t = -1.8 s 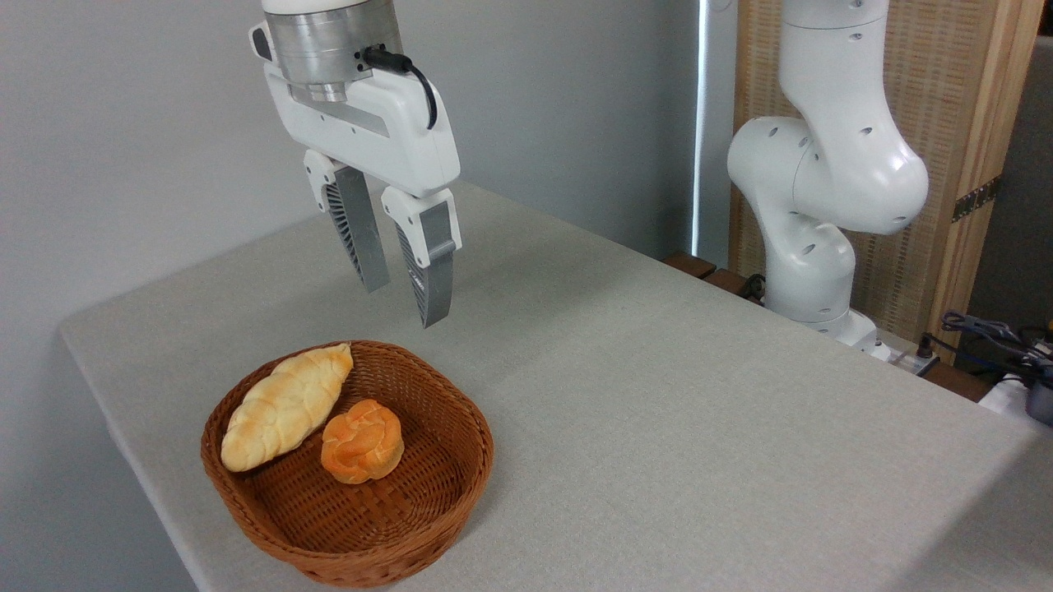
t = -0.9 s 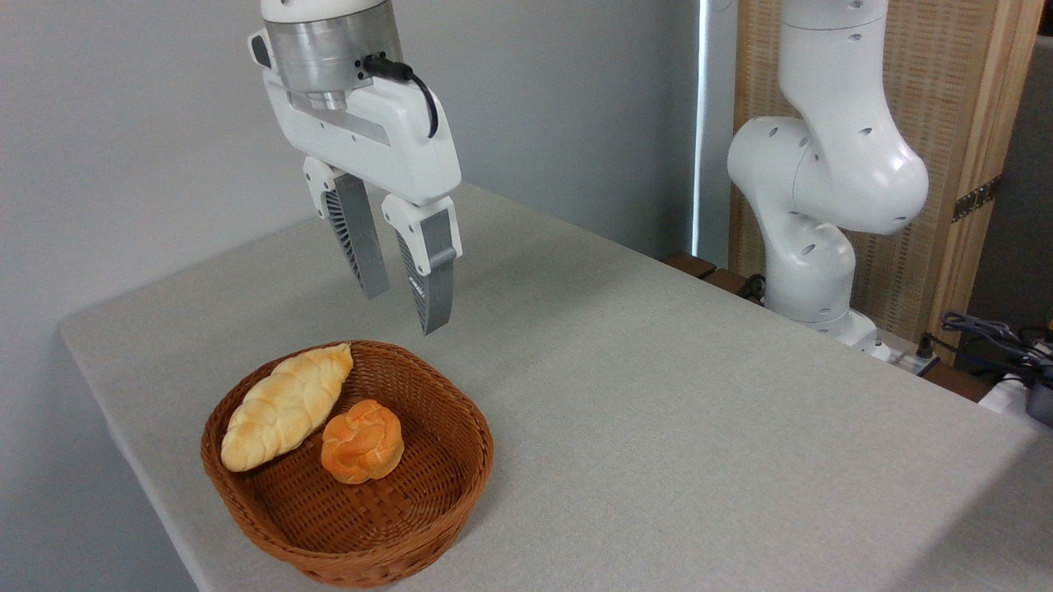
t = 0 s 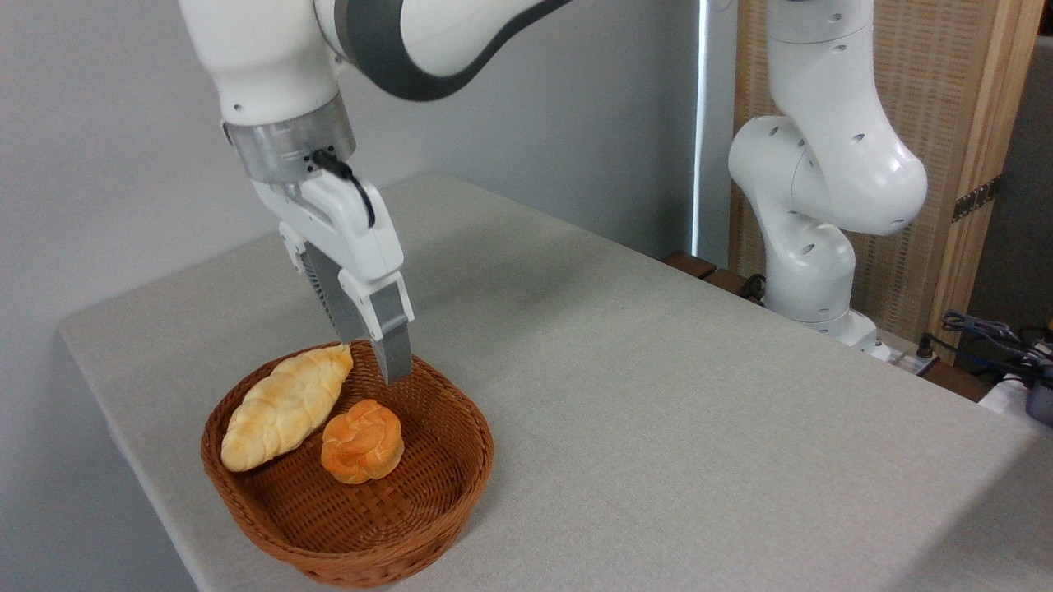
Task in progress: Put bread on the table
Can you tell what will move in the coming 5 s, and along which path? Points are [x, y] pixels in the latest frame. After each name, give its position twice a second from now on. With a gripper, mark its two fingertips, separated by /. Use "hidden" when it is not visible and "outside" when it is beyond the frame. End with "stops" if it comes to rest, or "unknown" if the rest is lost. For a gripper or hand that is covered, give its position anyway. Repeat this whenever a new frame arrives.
robot gripper: [398, 380]/[354, 339] [388, 426]/[345, 385] [373, 433]/[341, 395] [373, 434]/[342, 396] [377, 441]/[345, 403] [378, 444]/[347, 406] [378, 449]/[347, 409] [378, 450]/[348, 411] [377, 450]/[348, 413] [378, 451]/[350, 416] [380, 454]/[354, 422]

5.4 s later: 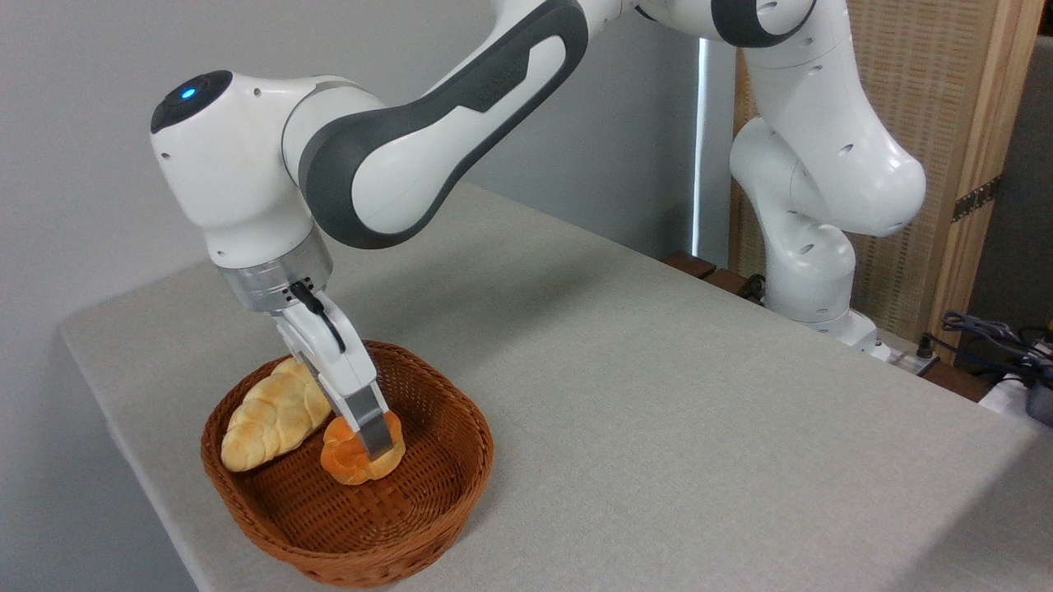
round orange bread roll: [362, 446] [357, 442] [362, 419] [407, 340] [436, 327] [447, 324] [460, 319] [480, 312] [483, 310] [494, 316] [506, 325]
robot gripper: [382, 455]/[357, 426] [376, 449]/[352, 420] [379, 423]/[356, 396] [422, 339]/[398, 318] [449, 326]/[426, 308] [456, 323]/[438, 307] [468, 319]/[453, 303] [488, 312]/[473, 298] [491, 312]/[476, 298] stops

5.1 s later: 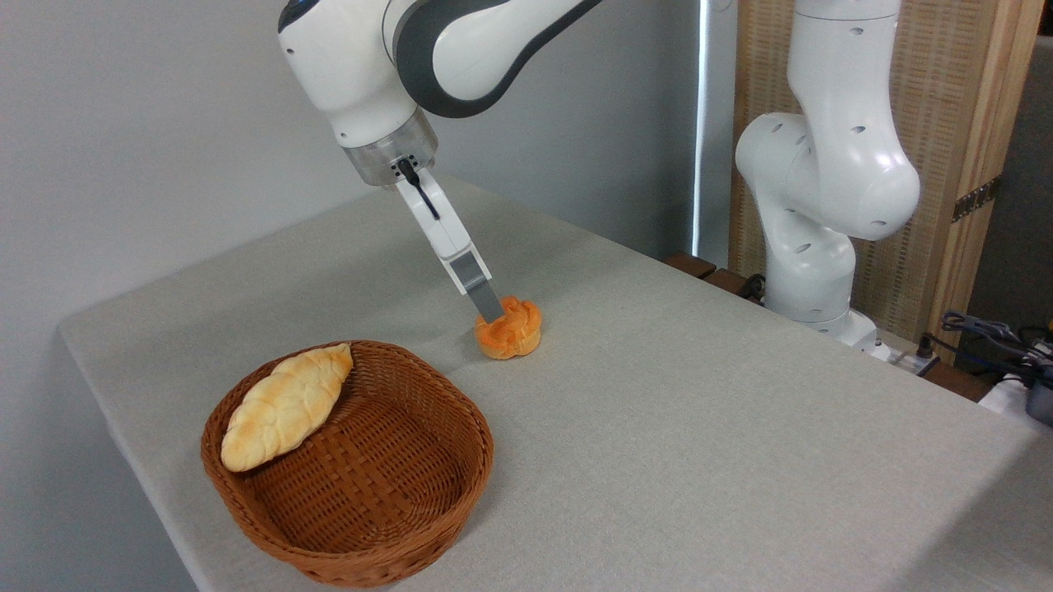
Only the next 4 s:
robot gripper: [495, 317]/[472, 293] [467, 301]/[426, 263] [439, 283]/[391, 240] [416, 288]/[365, 245] [415, 302]/[362, 259] [427, 315]/[369, 273] stops

